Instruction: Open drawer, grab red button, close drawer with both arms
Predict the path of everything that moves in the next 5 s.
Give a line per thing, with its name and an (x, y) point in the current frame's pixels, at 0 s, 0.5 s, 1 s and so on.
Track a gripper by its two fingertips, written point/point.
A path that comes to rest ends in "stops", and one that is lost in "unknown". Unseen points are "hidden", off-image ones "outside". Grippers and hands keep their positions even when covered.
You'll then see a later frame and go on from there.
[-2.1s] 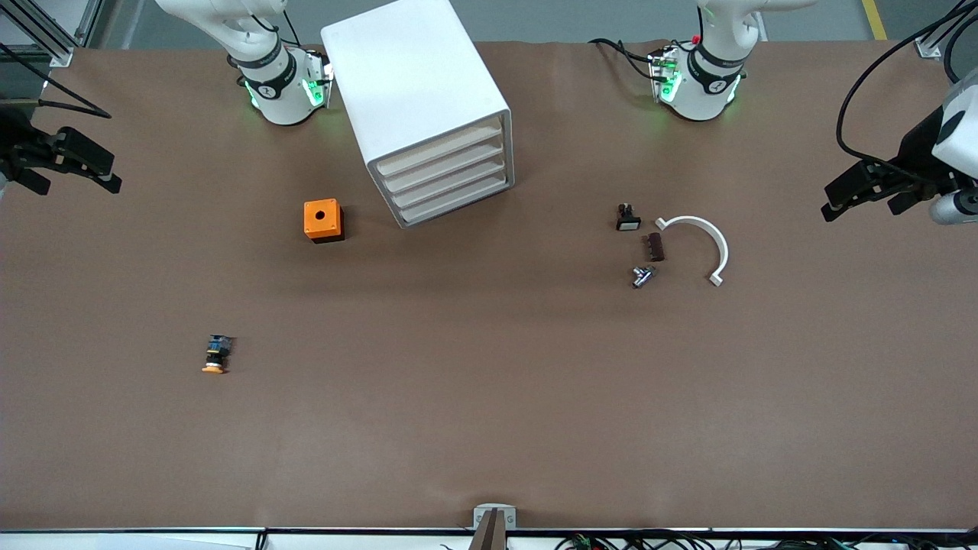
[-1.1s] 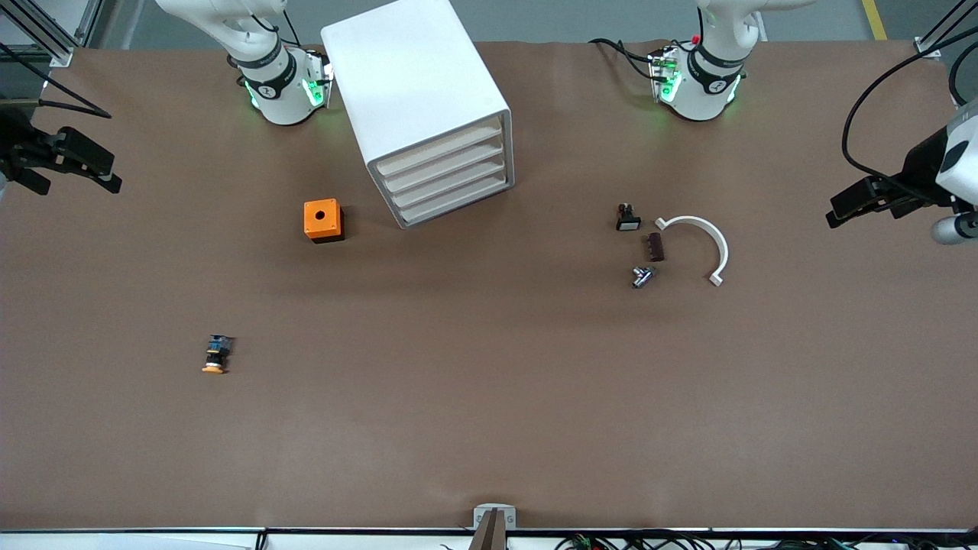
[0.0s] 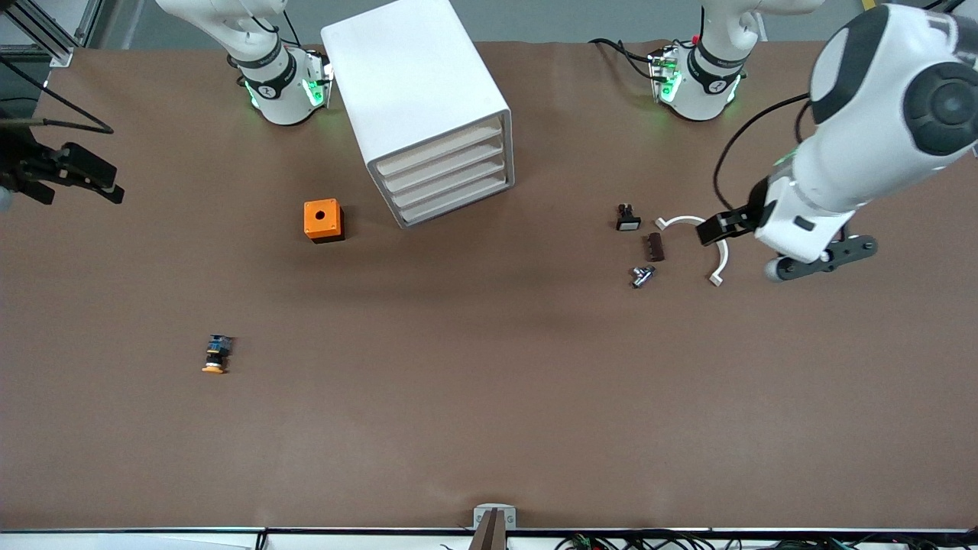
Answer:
robot's left gripper: (701, 240)/(754, 224) (620, 246)/(662, 215) (565, 241)/(593, 198) (534, 236)/(549, 190) (503, 217)/(512, 174) (501, 212)/(500, 178) (494, 190)/(492, 167) (486, 162)/(485, 150) (481, 148)/(479, 137) (479, 145)/(479, 140) (483, 149)/(482, 147)
robot's right gripper: (56, 200)/(120, 199) (80, 240)/(139, 241) (89, 250)/(145, 252) (89, 254)/(145, 255) (103, 255)/(160, 254) (102, 255)/(159, 254) (102, 254)/(158, 254) (102, 254)/(158, 254) (102, 254)/(158, 254) (146, 247)/(199, 257) (224, 226)/(273, 248)

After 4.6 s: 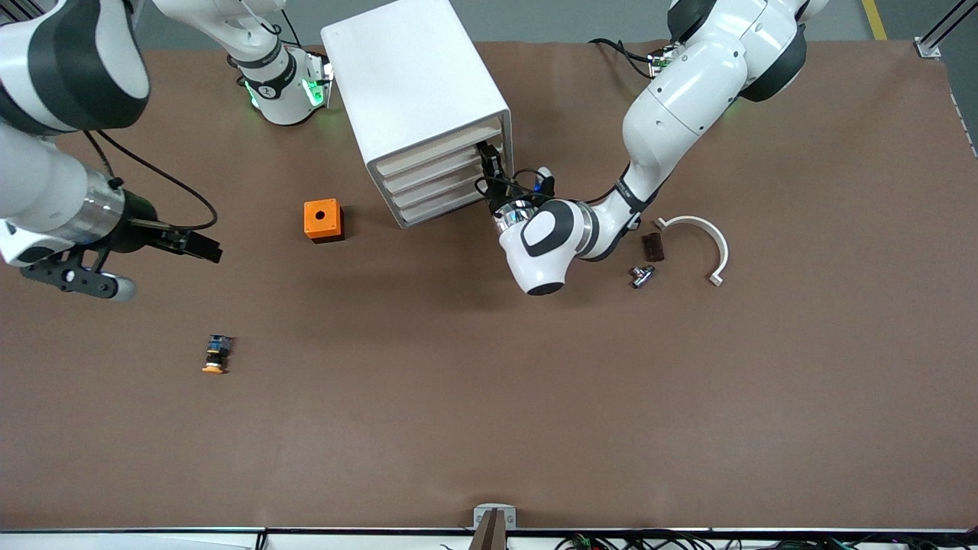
white drawer: (422, 101) (429, 121) (442, 152) (455, 182) (457, 190) stops
red push button: hidden (474, 151) (482, 166) (495, 192) (497, 200) (497, 202) (497, 202) (497, 202) (497, 202) (494, 209) (457, 229)
robot's left gripper: (479, 145)/(479, 141) (485, 153)/(485, 150) (498, 177)/(498, 174) (513, 208)/(512, 206) (511, 228)/(511, 217) (514, 254)/(518, 223) (522, 269)/(539, 231) (540, 283)/(569, 249) (561, 302)/(597, 279) (551, 319)/(590, 300) (552, 327)/(586, 301)
robot's right gripper: (164, 243)/(216, 256) (247, 219)/(294, 243) (326, 201)/(367, 232) (383, 198)/(416, 233) (449, 200)/(478, 235) (470, 189)/(497, 223) (486, 186)/(510, 219) (492, 186)/(512, 215) (495, 191)/(510, 211) (496, 196)/(507, 210) (466, 215)/(481, 228)

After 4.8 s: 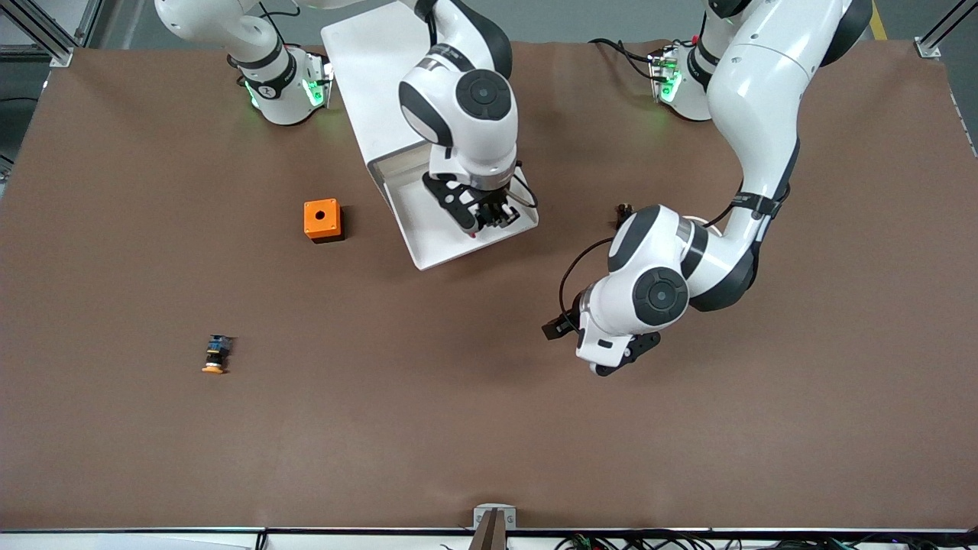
white drawer: (457, 191) (457, 191) (457, 191) (457, 191) (454, 185) (448, 167) (438, 141) (426, 112) (422, 101) stops
red push button: (481, 220) (412, 246) (323, 315) (279, 342) (260, 358) stops
robot's left gripper: (552, 326)/(589, 304) (547, 325)/(581, 298) (510, 299)/(547, 276) (482, 275)/(521, 256) (467, 259)/(506, 242) (450, 238)/(490, 224) (434, 218)/(473, 203) (422, 197)/(460, 182) (417, 188)/(455, 172) (415, 189)/(453, 174) (431, 223)/(470, 202)
robot's right gripper: (484, 208)/(497, 221) (413, 239)/(431, 249) (322, 297)/(341, 302) (261, 333)/(280, 335) (256, 348)/(273, 350) (247, 351)/(264, 353) (249, 347)/(266, 349) (251, 346)/(268, 348) (245, 345)/(275, 348) (231, 348)/(272, 352) (199, 317)/(245, 322)

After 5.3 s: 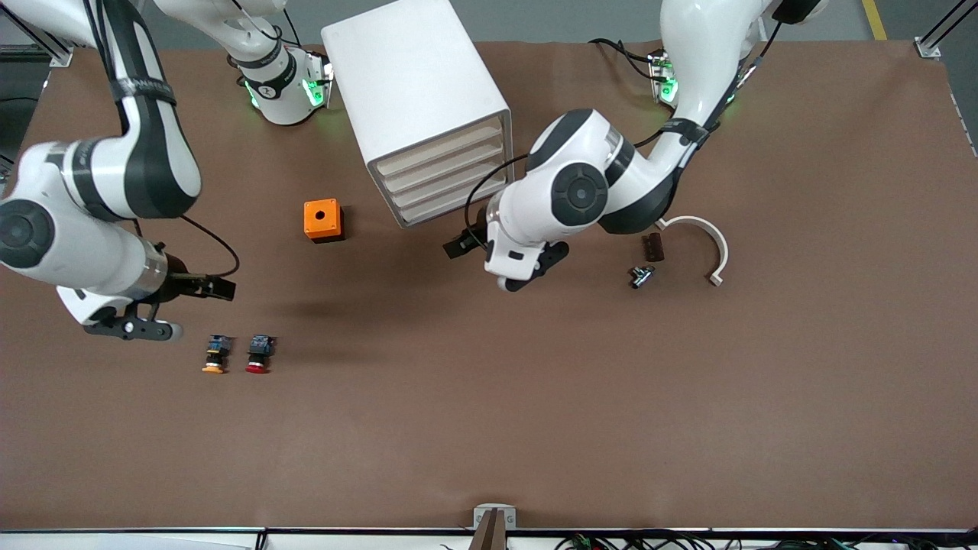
robot's left gripper: (451, 244)/(490, 220) (467, 257)/(505, 230) (526, 259)/(565, 231) (617, 236)/(667, 217) (685, 227)/(738, 212) (743, 205)/(797, 197) (771, 196)/(823, 191) (812, 193)/(870, 189) (829, 185)/(889, 182) (828, 188)/(888, 184) (829, 217)/(889, 214)
robot's right gripper: (180, 291)/(229, 296) (129, 249)/(183, 253) (110, 236)/(166, 240) (98, 235)/(155, 240) (95, 234)/(152, 237) (70, 230)/(131, 232) (51, 214)/(111, 217) (49, 207)/(111, 210) (48, 206)/(110, 207) (60, 198)/(122, 197) (74, 194)/(136, 191)

